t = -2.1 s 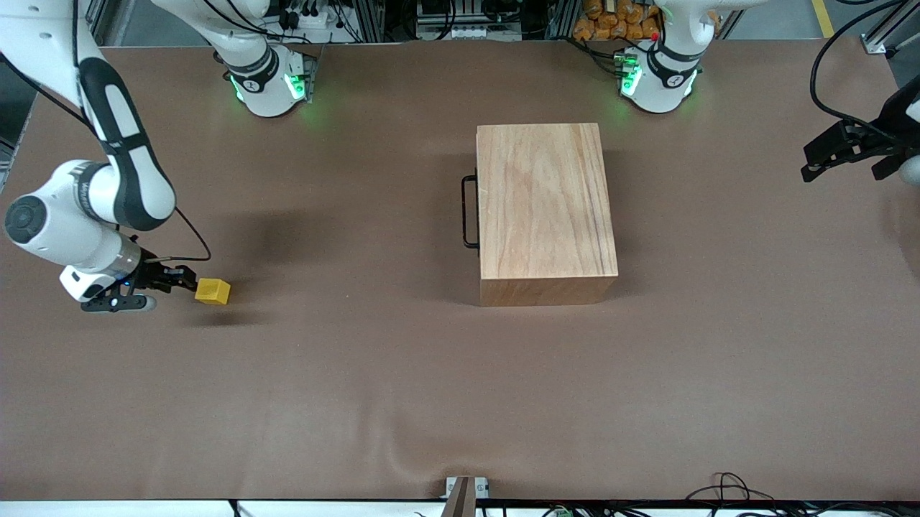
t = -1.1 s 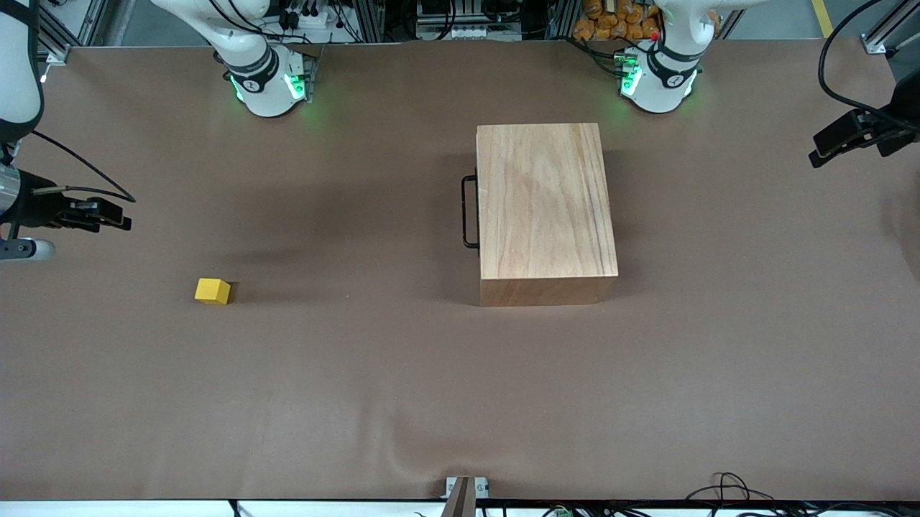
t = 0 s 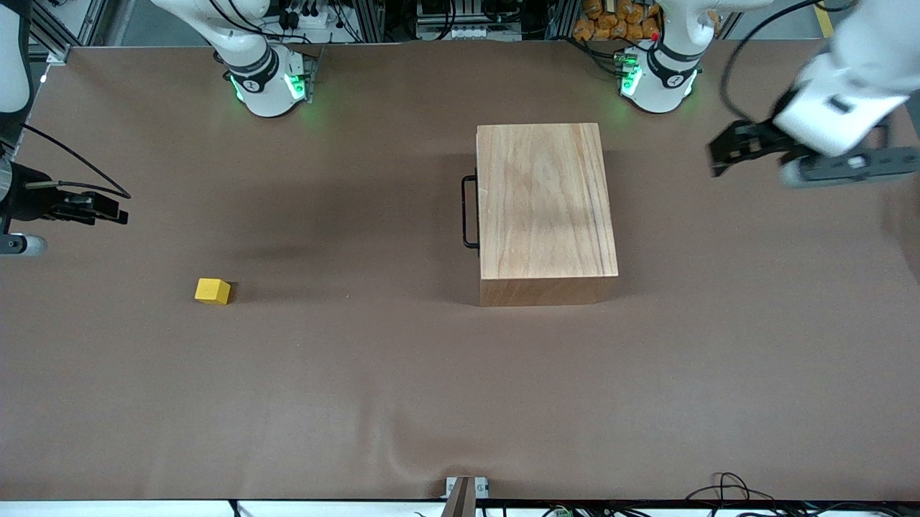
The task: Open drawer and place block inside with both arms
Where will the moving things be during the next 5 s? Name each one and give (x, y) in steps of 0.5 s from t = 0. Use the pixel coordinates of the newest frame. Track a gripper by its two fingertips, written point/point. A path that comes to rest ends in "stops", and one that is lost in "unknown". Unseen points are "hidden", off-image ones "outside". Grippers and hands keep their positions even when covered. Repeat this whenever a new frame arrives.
wooden drawer with black handle: (536, 213) (536, 213) (536, 213) (536, 213) (536, 213) (536, 213) (536, 213) (536, 213) (530, 213) (516, 213) (498, 213)
robot's left gripper: (715, 171)/(778, 166) (519, 211)/(573, 211) (459, 223)/(506, 219) (426, 213)/(469, 210) (421, 215)/(461, 209) (423, 214)/(462, 206) (427, 217)/(464, 208) (430, 218)/(466, 210) (423, 219)/(460, 212) (408, 216)/(445, 213) (389, 214)/(427, 213)
robot's right gripper: (97, 220)/(126, 219) (103, 216)/(134, 217) (89, 211)/(121, 212) (119, 257)/(148, 259) (159, 293)/(184, 295) (187, 305)/(211, 307) (188, 305)/(212, 307) (194, 303)/(217, 306) (196, 298)/(222, 301) stops

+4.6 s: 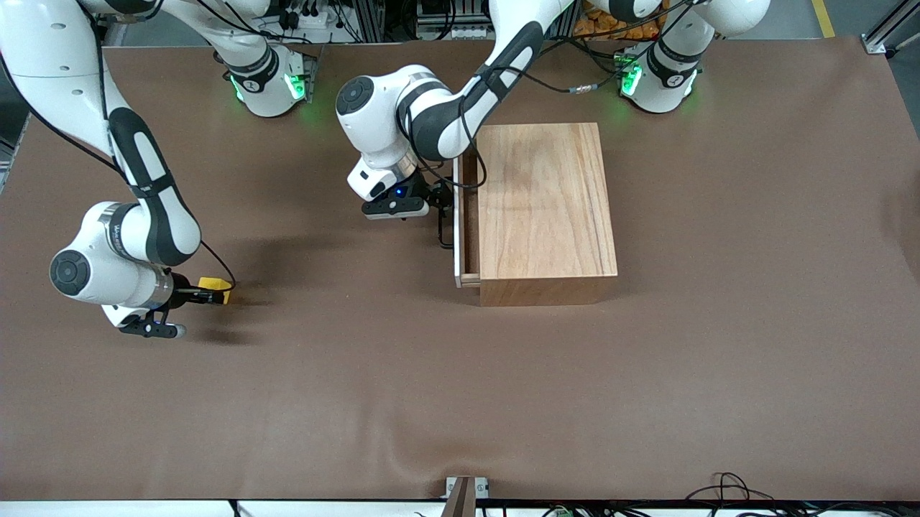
yellow block: (214, 290) (214, 290) (209, 286) (181, 257) (197, 242) (221, 230) (281, 217) (363, 228) (441, 230) (448, 230) (448, 230)
wooden drawer with black handle: (513, 213) (494, 213) (481, 213) (465, 213) stops
robot's left gripper: (404, 216)/(441, 213) (384, 213)/(423, 213) (373, 206)/(411, 208) (355, 201)/(395, 206) (329, 201)/(371, 208) (325, 197)/(372, 202) (398, 236)/(451, 229) (580, 232)/(637, 216) (710, 222)/(769, 207) (779, 207)/(842, 196) (801, 207)/(864, 200)
robot's right gripper: (201, 297)/(221, 299) (201, 296)/(221, 298) (195, 293)/(216, 295) (164, 266)/(186, 269) (160, 238)/(182, 241) (199, 233)/(222, 237) (261, 225)/(286, 230) (350, 233)/(376, 234) (423, 229)/(448, 230) (426, 230)/(464, 232) (361, 228)/(407, 235)

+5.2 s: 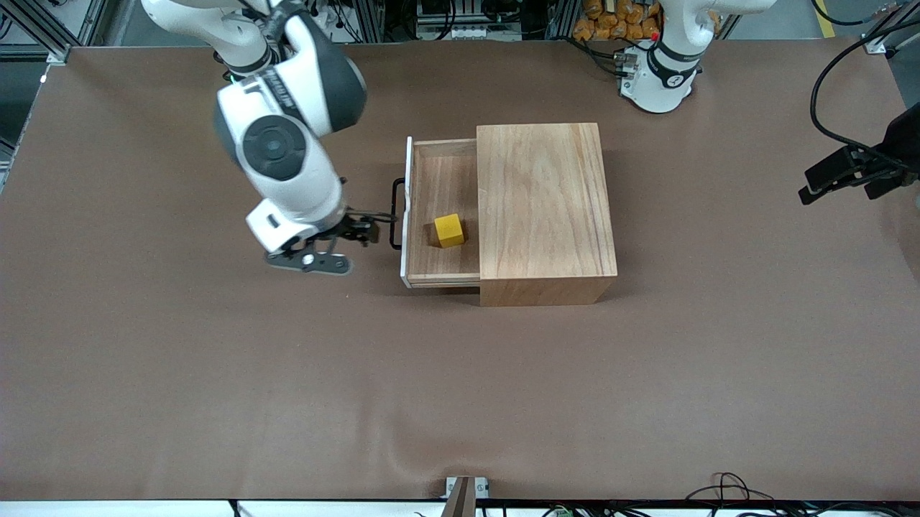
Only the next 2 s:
robot's left gripper: (805, 200)/(866, 194) (802, 187)/(863, 180) (812, 180)/(874, 173) (816, 188)/(879, 181) (806, 188)/(871, 182)
robot's right gripper: (316, 235)/(364, 240) (221, 225)/(271, 224) (133, 209)/(185, 205) (87, 187)/(139, 186) (56, 171)/(113, 172)

